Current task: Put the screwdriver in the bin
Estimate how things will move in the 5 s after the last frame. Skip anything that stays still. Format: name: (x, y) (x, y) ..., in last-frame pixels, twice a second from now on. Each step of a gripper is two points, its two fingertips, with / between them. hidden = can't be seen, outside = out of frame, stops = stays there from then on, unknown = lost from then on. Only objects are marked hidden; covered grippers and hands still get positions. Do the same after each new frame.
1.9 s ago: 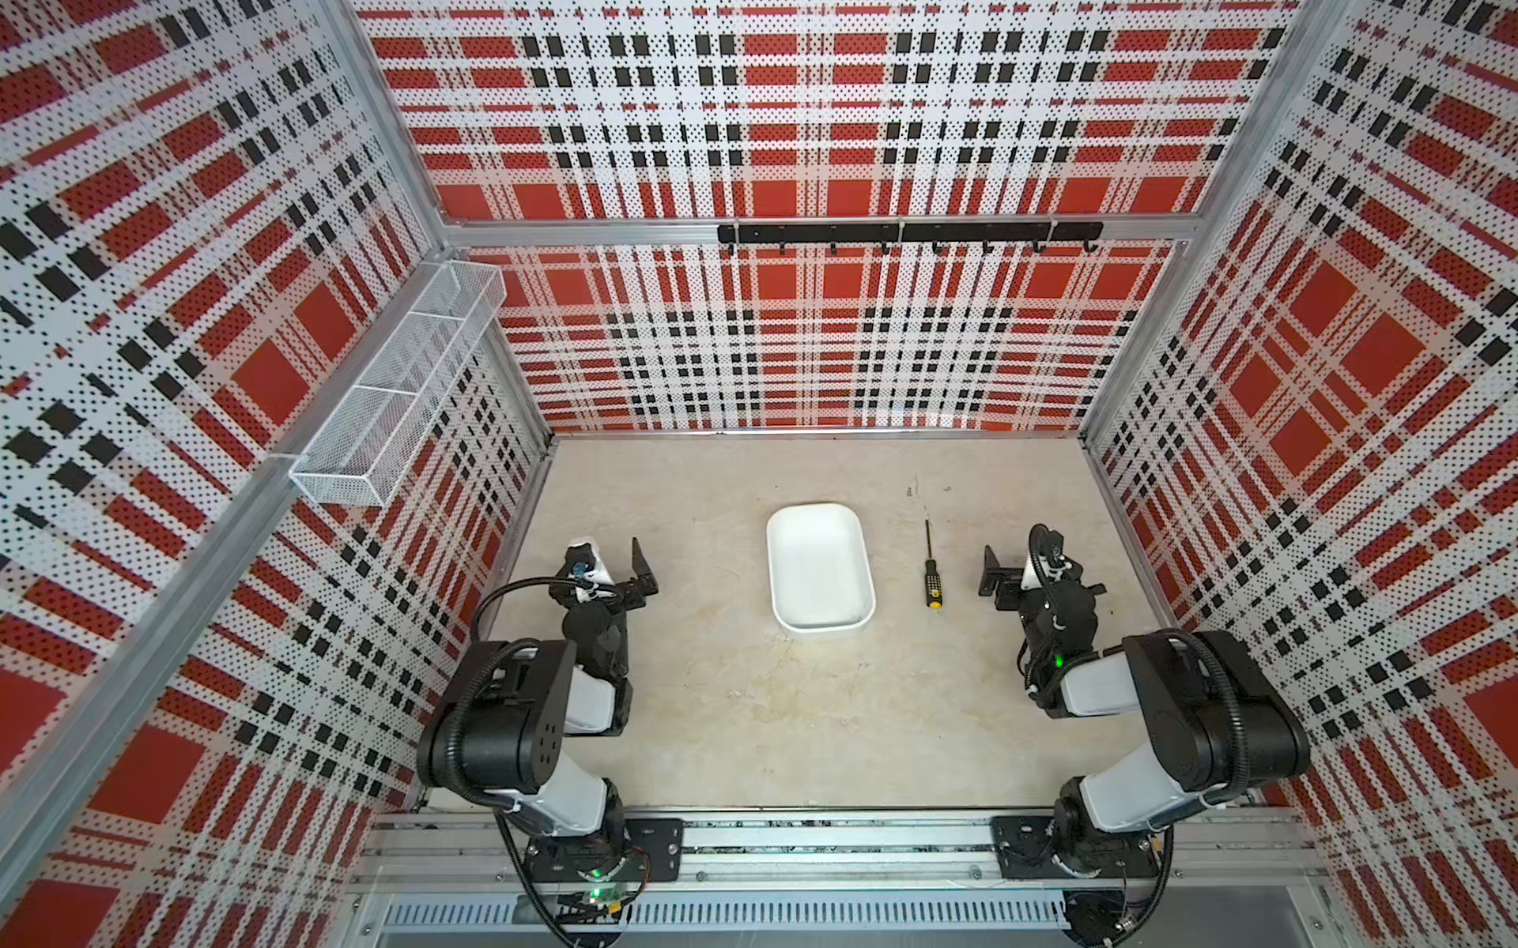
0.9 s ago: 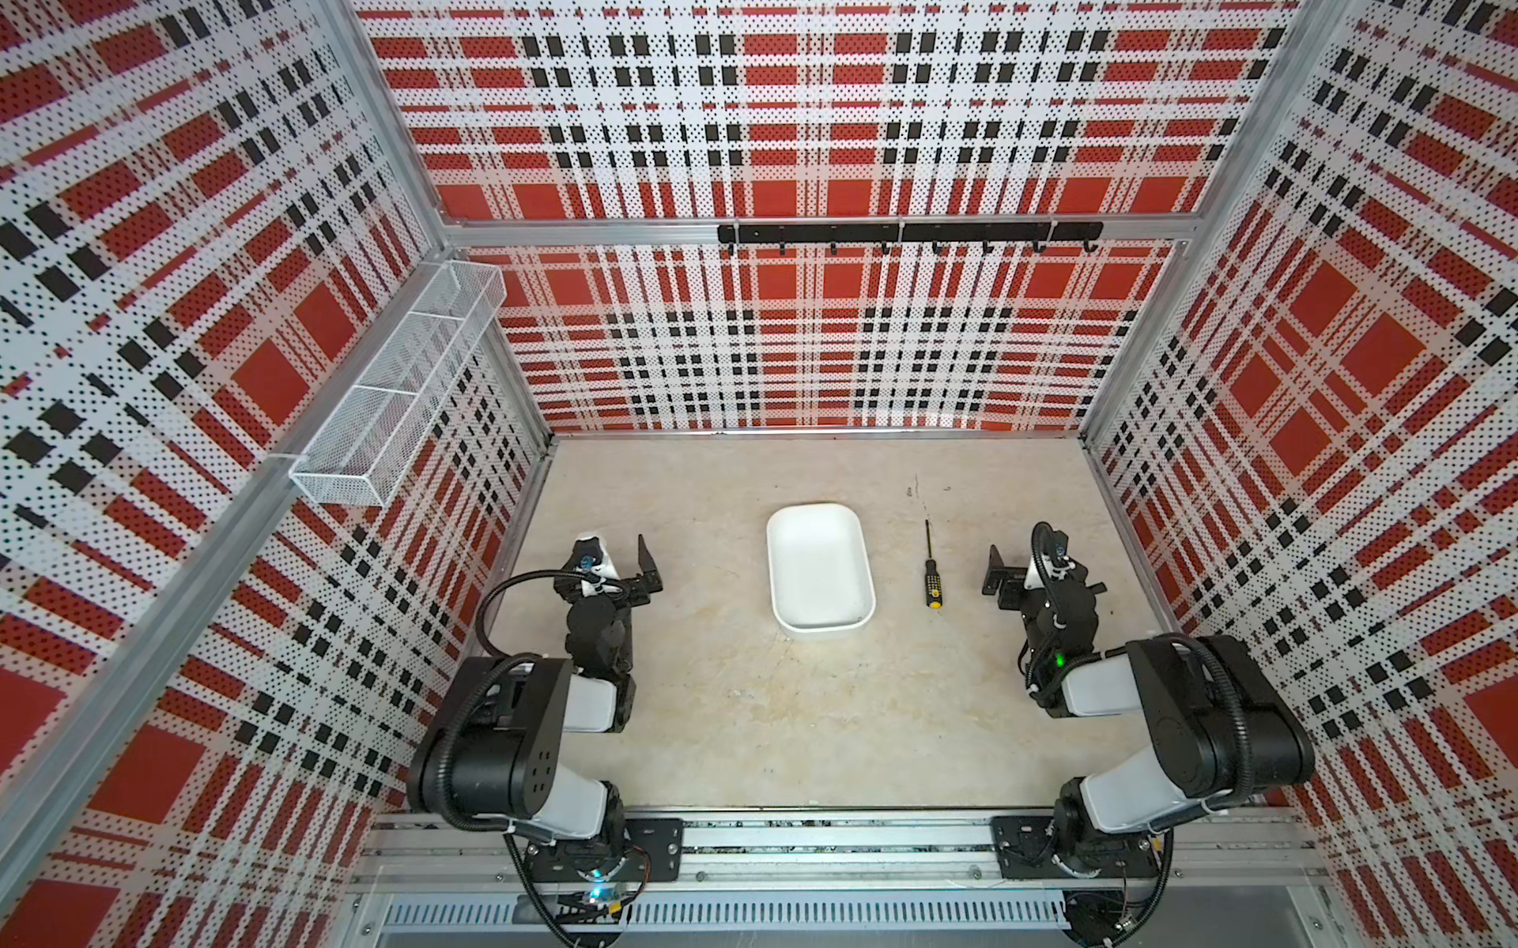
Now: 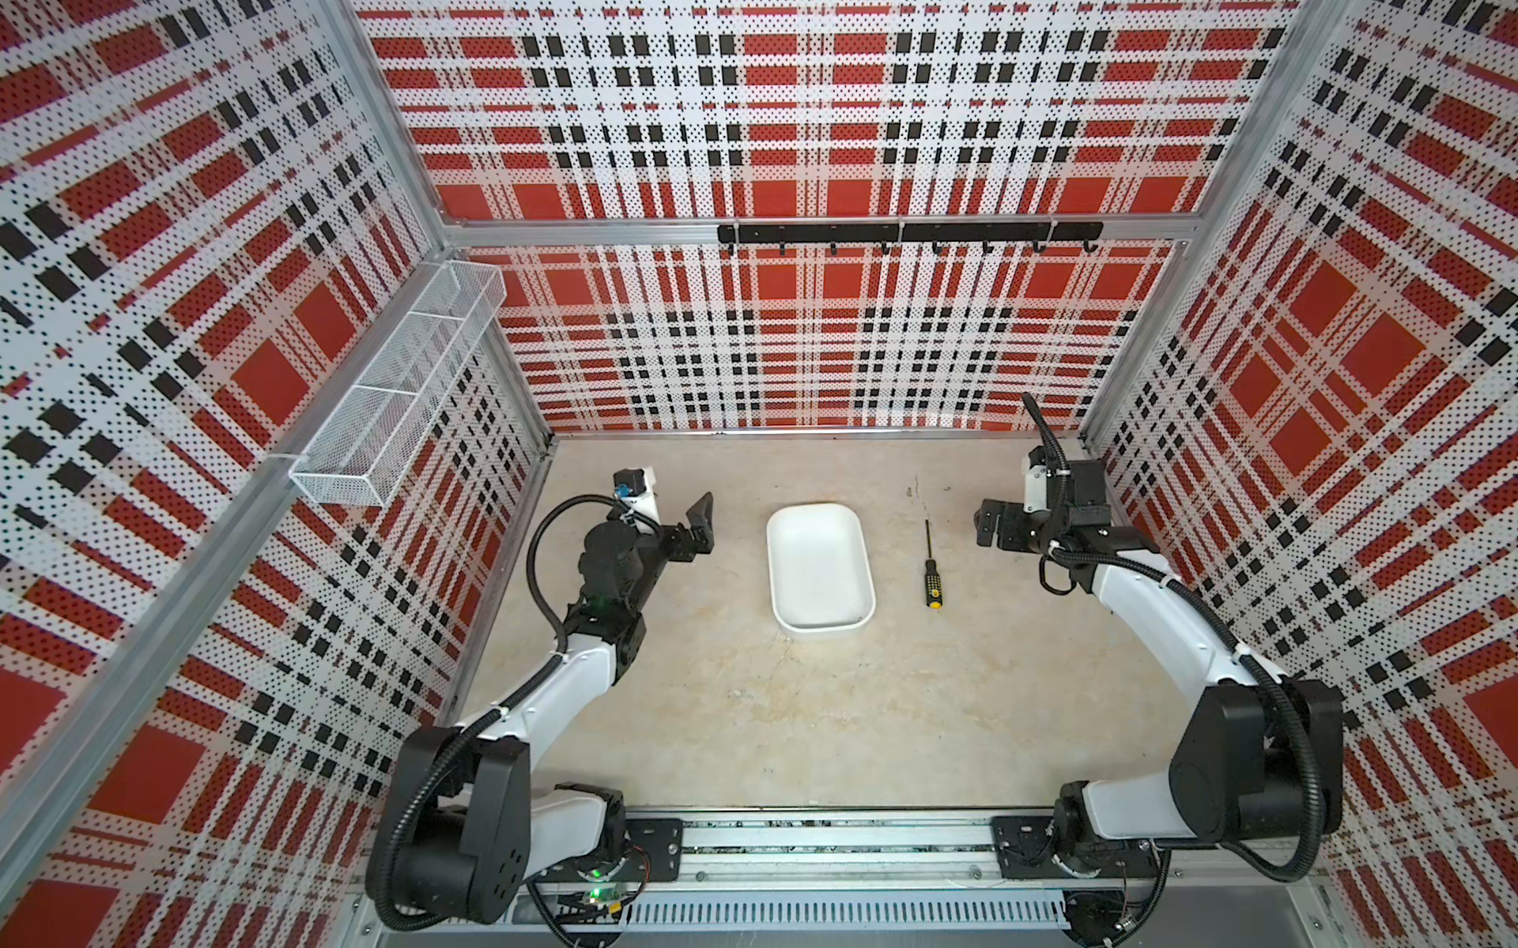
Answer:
black and yellow screwdriver: (932, 566) (932, 566) (932, 566) (932, 566) (932, 566) (934, 563) (925, 522) (867, 527) (824, 563) (829, 572) (831, 573)
left gripper: (709, 493)/(674, 491) (738, 533)/(719, 521) (752, 557)/(733, 540) (755, 562)/(735, 544) (757, 568)/(735, 549) (760, 565)/(737, 546) stops
right gripper: (977, 514)/(999, 500) (939, 557)/(956, 543) (911, 576)/(942, 574) (914, 585)/(947, 582) (921, 588)/(945, 585) (925, 584)/(944, 583) (917, 549)/(935, 547) (860, 556)/(879, 552) (817, 588)/(836, 586) stops

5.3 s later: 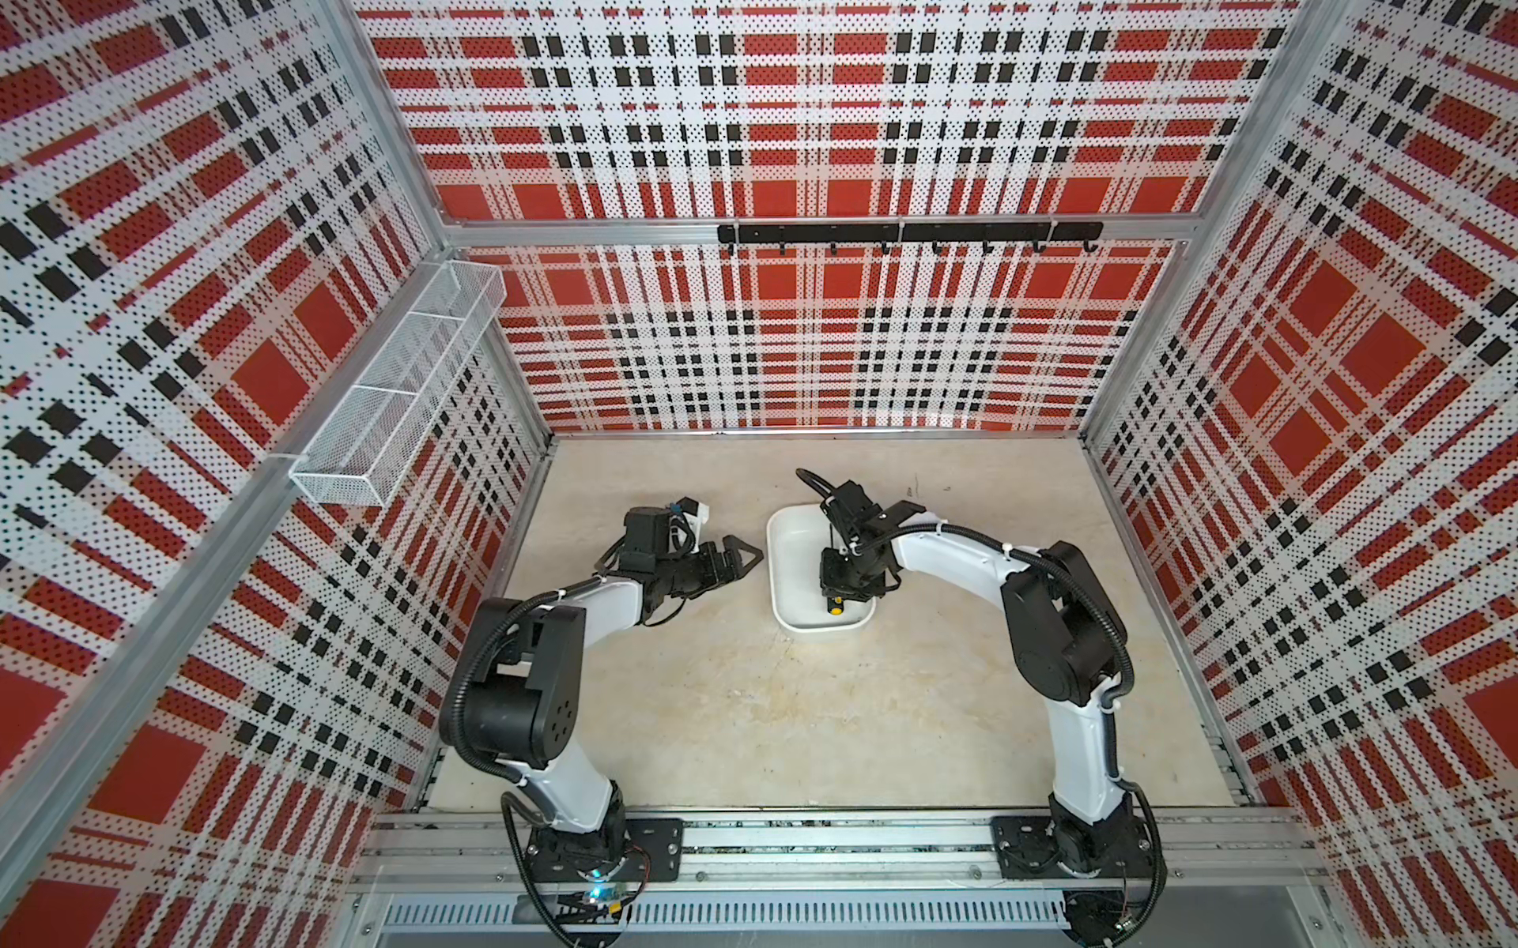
left gripper: (764, 555)/(733, 536) (764, 555)/(733, 536) (764, 555)/(733, 536) (764, 555)/(733, 536) (764, 555)/(733, 536) (759, 546)/(729, 530) (728, 513)/(699, 509) (667, 518)/(624, 517) (640, 541)/(593, 540) stops
right gripper: (825, 597)/(844, 595) (823, 600)/(842, 597) (818, 600)/(837, 600) (816, 599)/(838, 599) (815, 591)/(847, 591) (844, 572)/(873, 569) (940, 539)/(954, 524) (991, 549)/(1006, 531) (1003, 548)/(1031, 541) stops

